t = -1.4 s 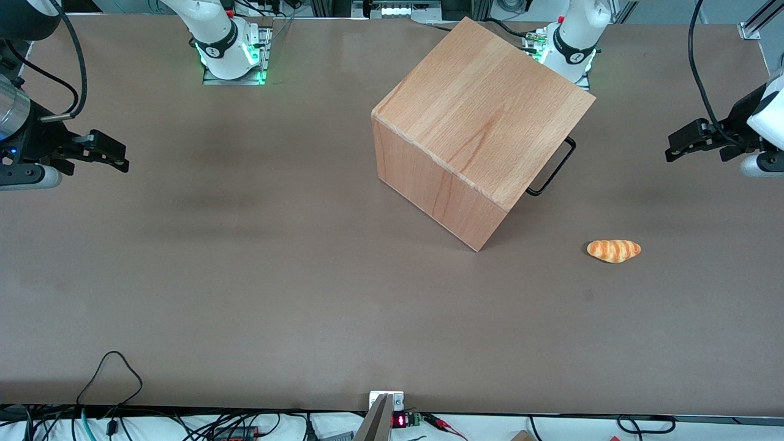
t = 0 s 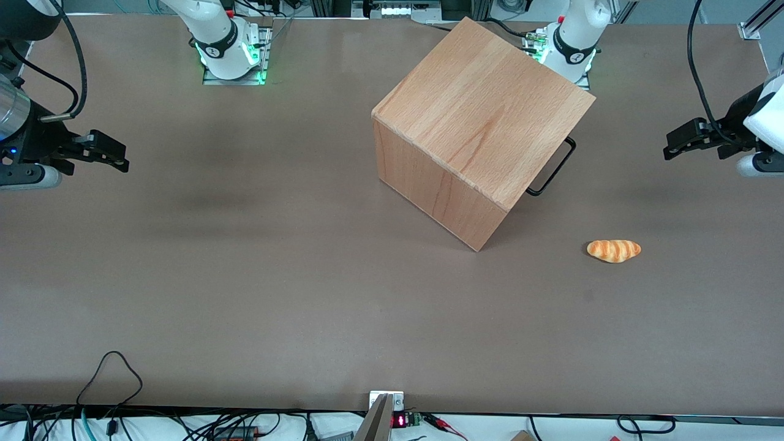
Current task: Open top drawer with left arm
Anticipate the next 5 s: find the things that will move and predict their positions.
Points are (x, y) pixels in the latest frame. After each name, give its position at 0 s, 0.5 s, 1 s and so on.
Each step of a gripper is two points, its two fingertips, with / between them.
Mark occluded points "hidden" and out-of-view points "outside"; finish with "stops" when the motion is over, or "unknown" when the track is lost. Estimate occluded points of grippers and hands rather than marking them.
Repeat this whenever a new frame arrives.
wooden top drawer with black handle: (494, 138) (494, 138) (494, 138) (494, 138) (494, 138) (496, 140) (516, 152) (568, 187) (590, 201) stops
gripper: (667, 154)/(717, 154) (664, 156)/(714, 155) (612, 170)/(653, 177) (561, 160)/(595, 176) (558, 161)/(590, 180) (555, 166)/(585, 186) (569, 187)/(601, 205) (625, 225)/(663, 240) (651, 237)/(692, 250) (657, 237)/(699, 250) (688, 211)/(734, 221)

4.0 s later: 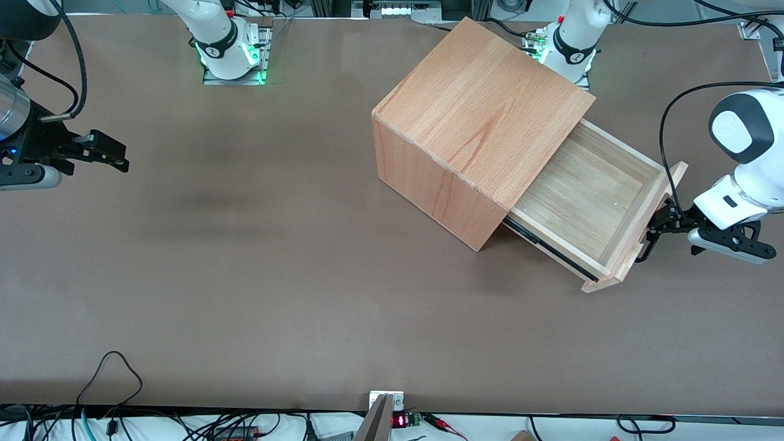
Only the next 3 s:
gripper: (651, 237)/(692, 250) (657, 237)/(699, 250) (688, 211)/(734, 221) (703, 172)/(752, 171) (700, 161)/(749, 159) stops

